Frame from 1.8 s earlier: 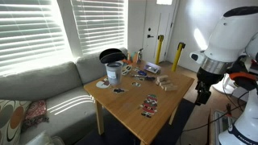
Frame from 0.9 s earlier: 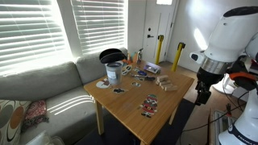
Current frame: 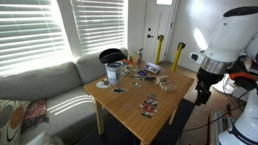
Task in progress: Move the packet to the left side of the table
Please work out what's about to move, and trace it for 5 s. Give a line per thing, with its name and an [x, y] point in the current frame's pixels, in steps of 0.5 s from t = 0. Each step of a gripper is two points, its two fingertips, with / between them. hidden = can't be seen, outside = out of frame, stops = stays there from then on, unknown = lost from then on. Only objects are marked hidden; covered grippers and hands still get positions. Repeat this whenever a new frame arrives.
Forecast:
gripper: [197, 89]/[196, 103] [190, 73]/[183, 81] [185, 66]/[177, 70] [181, 66]/[171, 67] [179, 62]/[173, 63] [178, 62]/[171, 62] [176, 64]/[171, 63] [171, 64]/[166, 64] [168, 65]/[163, 64] [162, 69]/[159, 68] [160, 69]/[157, 68]

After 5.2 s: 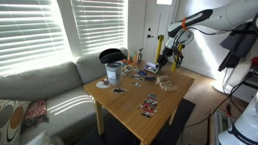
purple and white packet: [152, 68] [152, 67] [152, 65] [162, 59] [168, 59] [166, 64] [164, 71] [163, 78] [162, 86] [155, 94] [153, 102]
gripper: [160, 69]/[157, 68] [157, 70]/[157, 70] [156, 65]/[156, 65] [167, 55]/[167, 55] [174, 53]/[174, 53] [170, 57]/[170, 57] [173, 71]/[173, 71] [178, 76]/[178, 76] [165, 78]/[165, 78] [154, 85]/[154, 85] [154, 93]/[154, 93]

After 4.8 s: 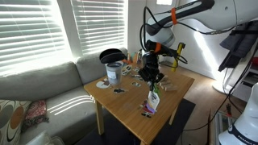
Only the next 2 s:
purple and white packet: [153, 100] [154, 104] [154, 104] stops
gripper: [154, 91]/[153, 91] [154, 94]/[154, 94] [155, 95]/[155, 95] [154, 95]/[154, 95] [157, 95]/[149, 93]

